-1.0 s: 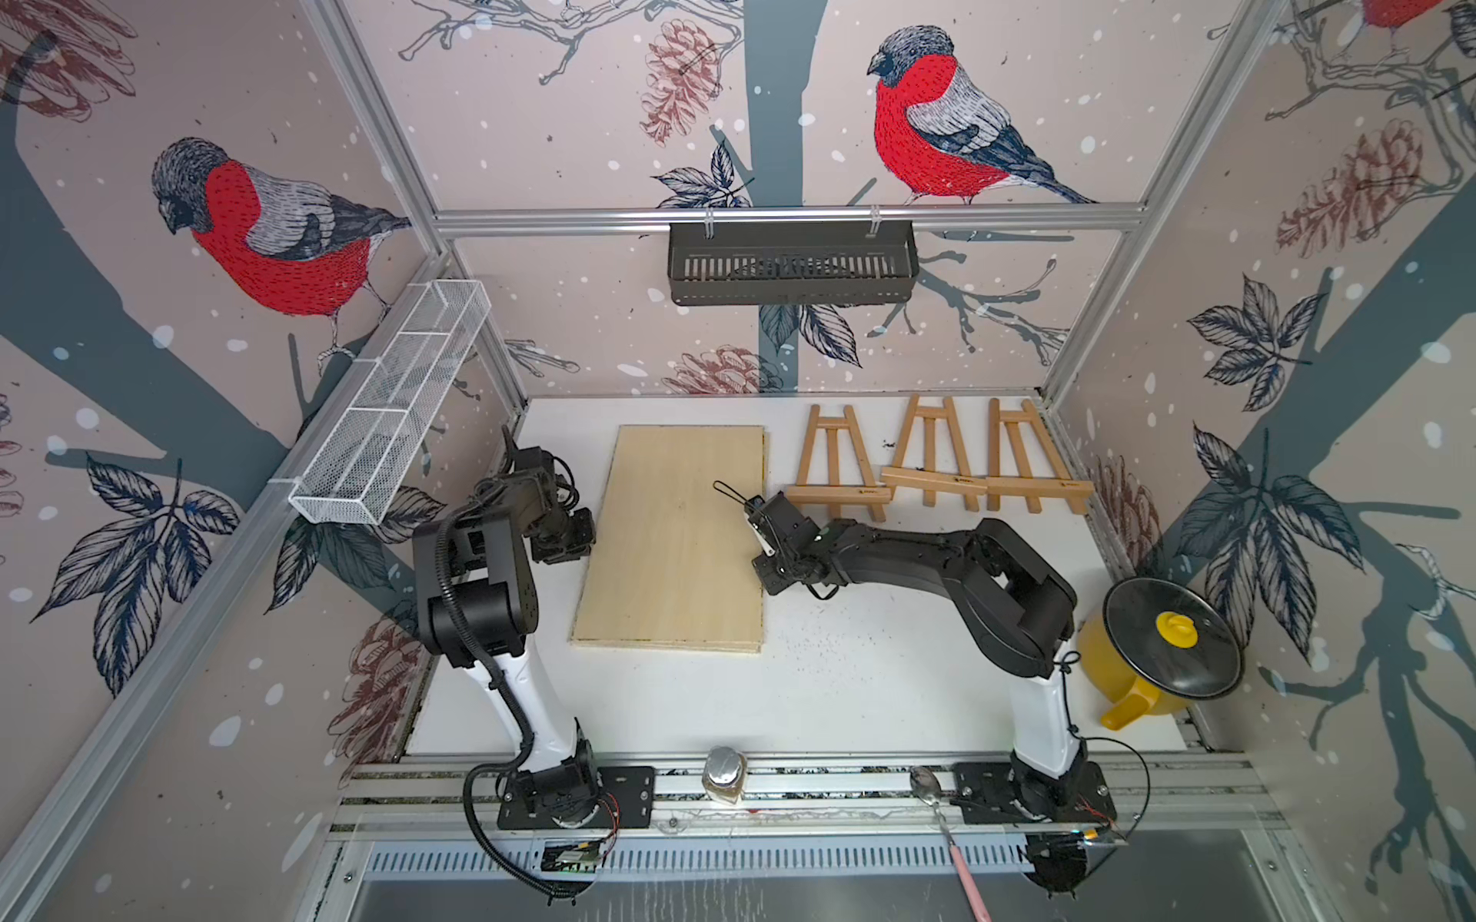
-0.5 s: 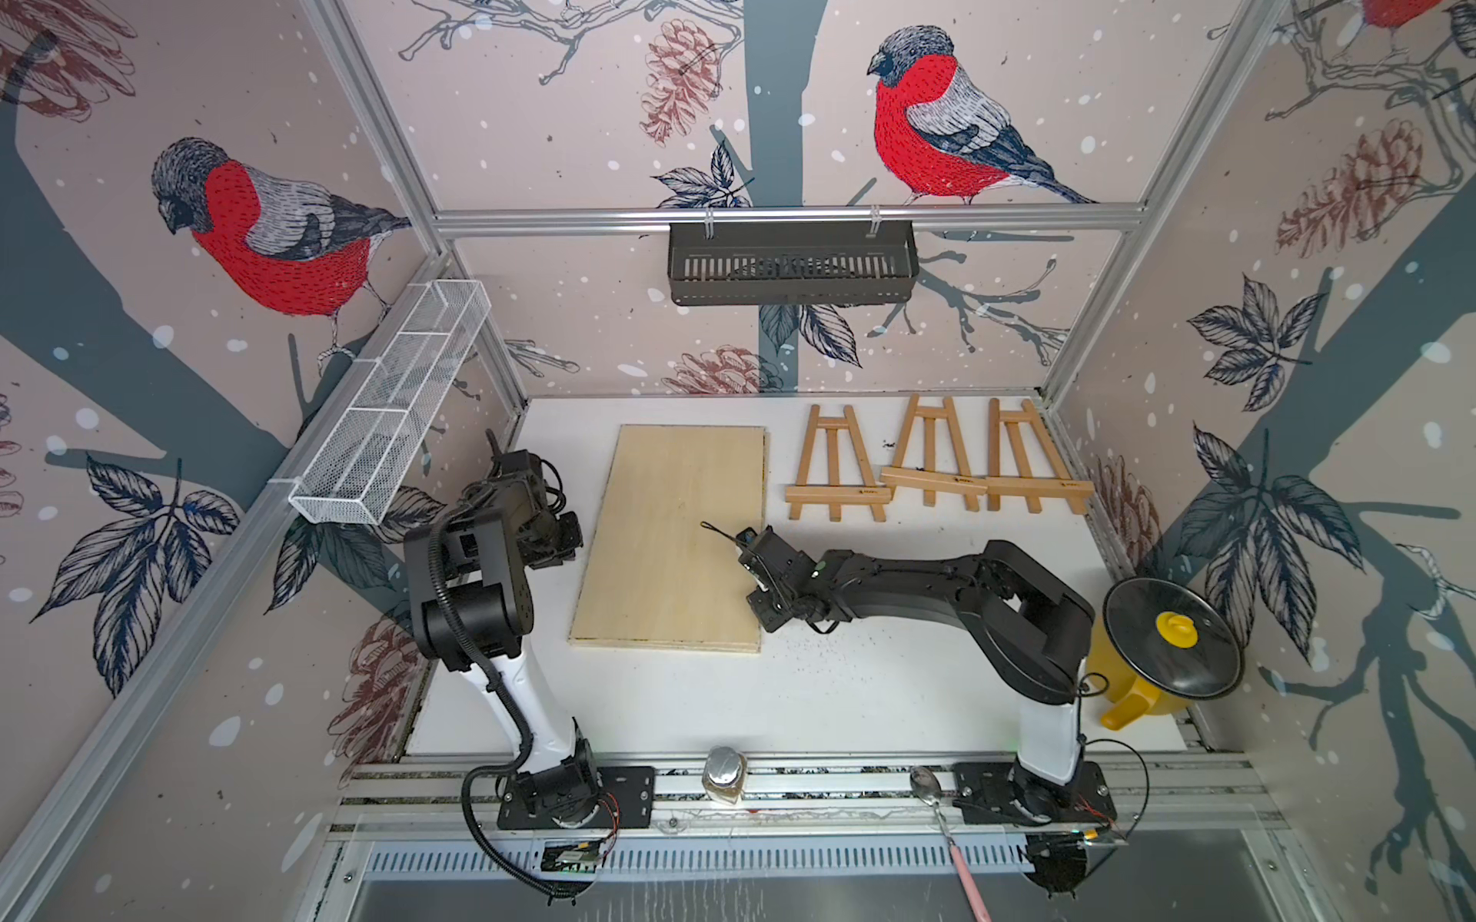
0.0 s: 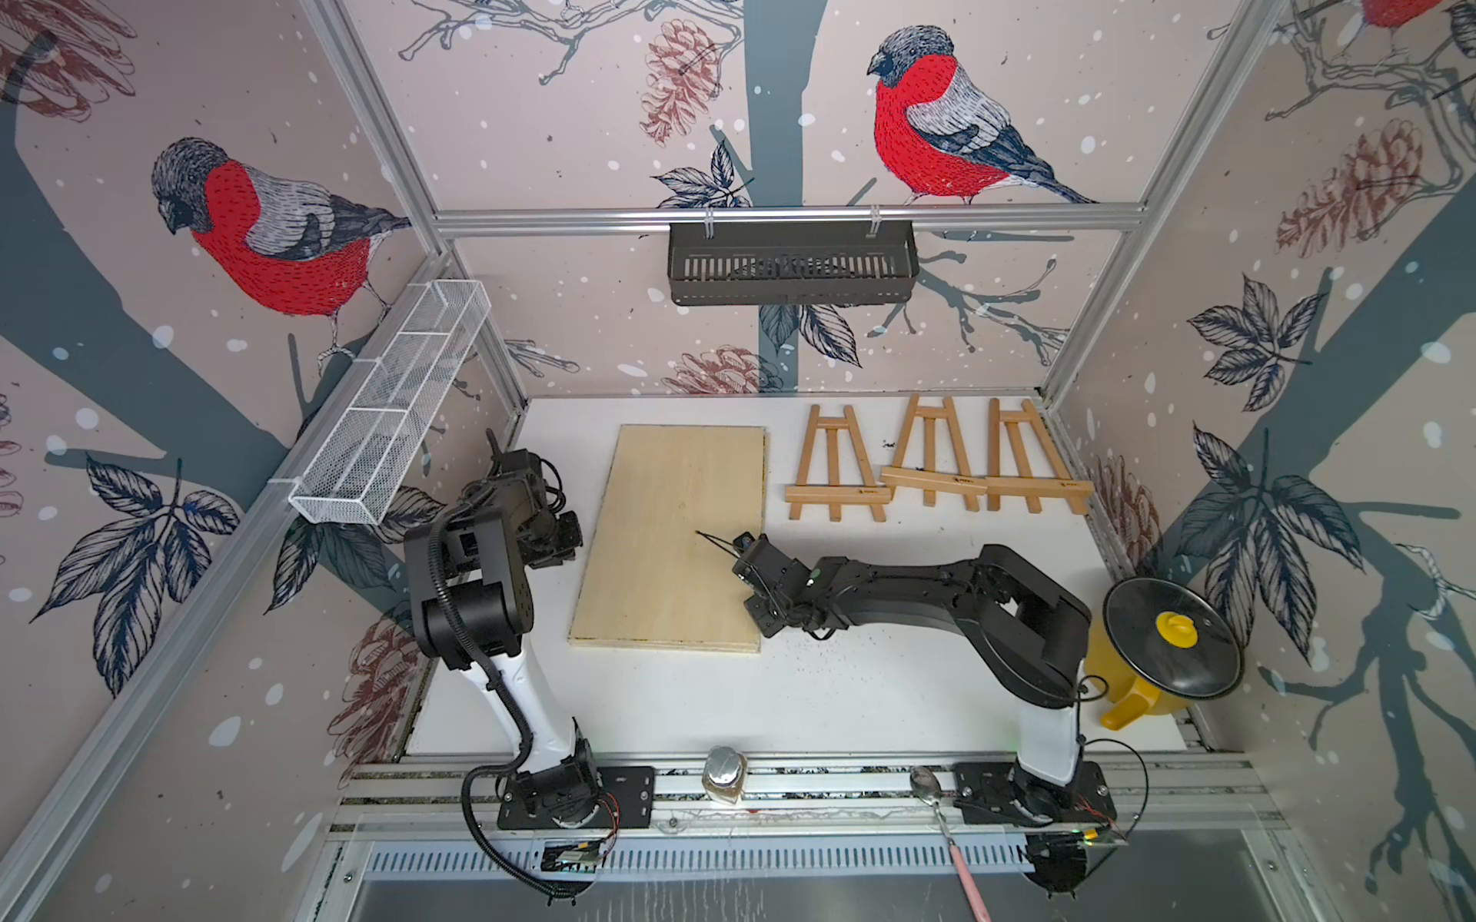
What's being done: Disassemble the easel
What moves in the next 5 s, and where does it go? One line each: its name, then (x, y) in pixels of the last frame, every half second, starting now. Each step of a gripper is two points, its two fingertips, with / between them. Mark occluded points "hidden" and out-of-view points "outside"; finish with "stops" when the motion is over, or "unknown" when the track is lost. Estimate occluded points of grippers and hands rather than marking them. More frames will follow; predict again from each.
robot's left gripper: (564, 566)/(574, 562) (559, 565)/(571, 561) (549, 571)/(561, 568) (554, 573)/(566, 570) (552, 563)/(564, 558) (540, 510)/(557, 505) (591, 451)/(631, 453) (618, 482)/(657, 480) (561, 531)/(608, 521) (569, 525)/(626, 518) (570, 518)/(626, 511)
robot's right gripper: (763, 604)/(765, 603) (765, 611)/(768, 608) (764, 631)/(767, 629) (763, 631)/(766, 628) (809, 608)/(820, 602) (907, 543)/(927, 543) (943, 516)/(971, 519) (941, 516)/(969, 519) (941, 524)/(969, 527) (949, 532)/(979, 537) (1005, 531)/(1048, 545)

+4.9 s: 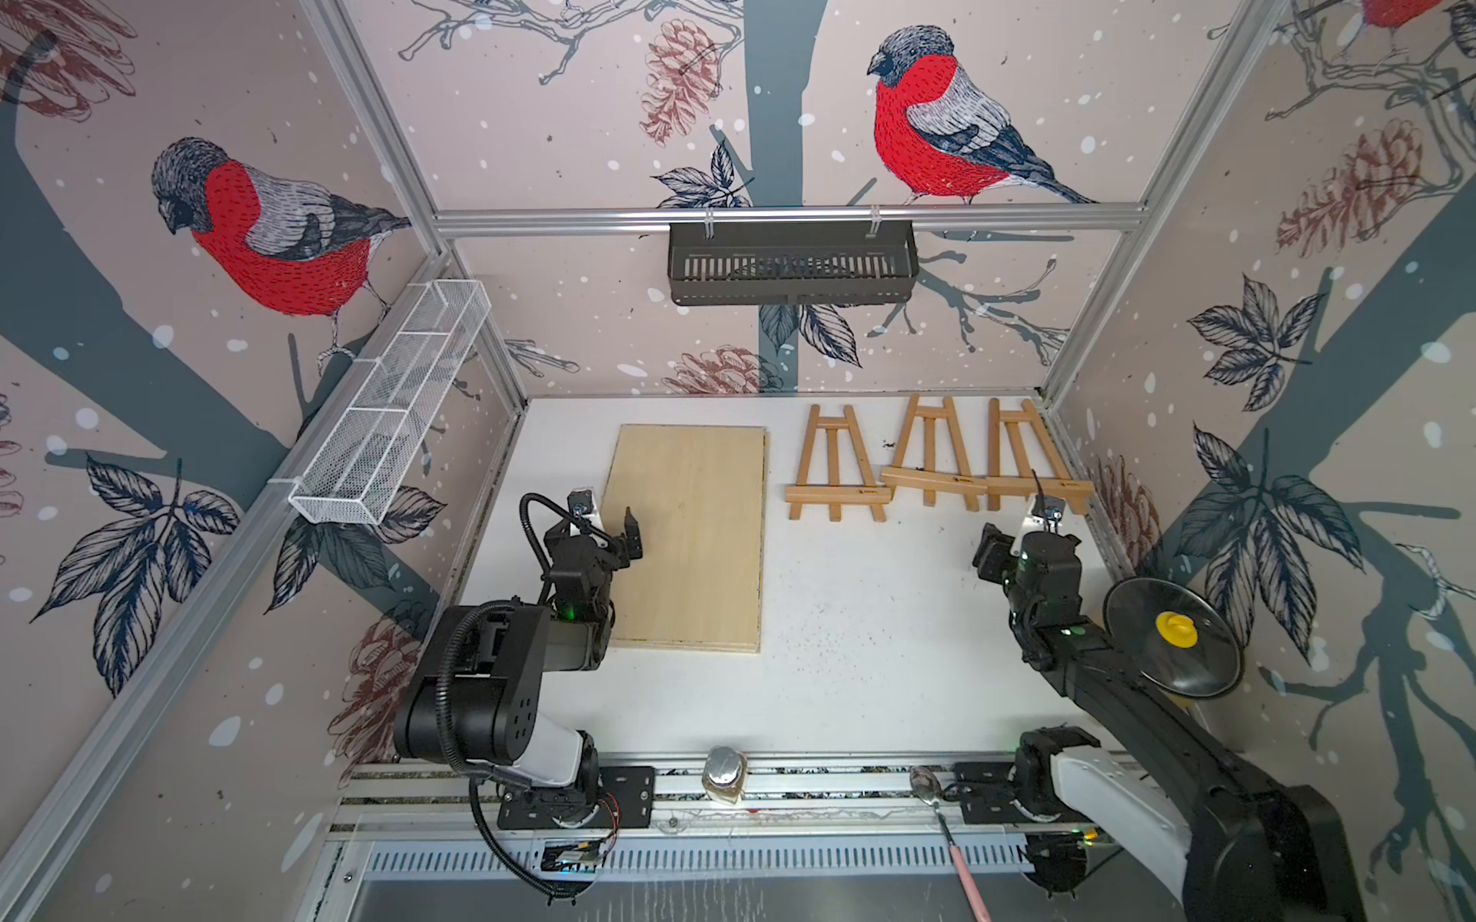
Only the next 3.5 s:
robot's right gripper: (988, 527)/(1029, 539) (1057, 526)/(1104, 549) (980, 531)/(1027, 537) (976, 505)/(1034, 512) stops

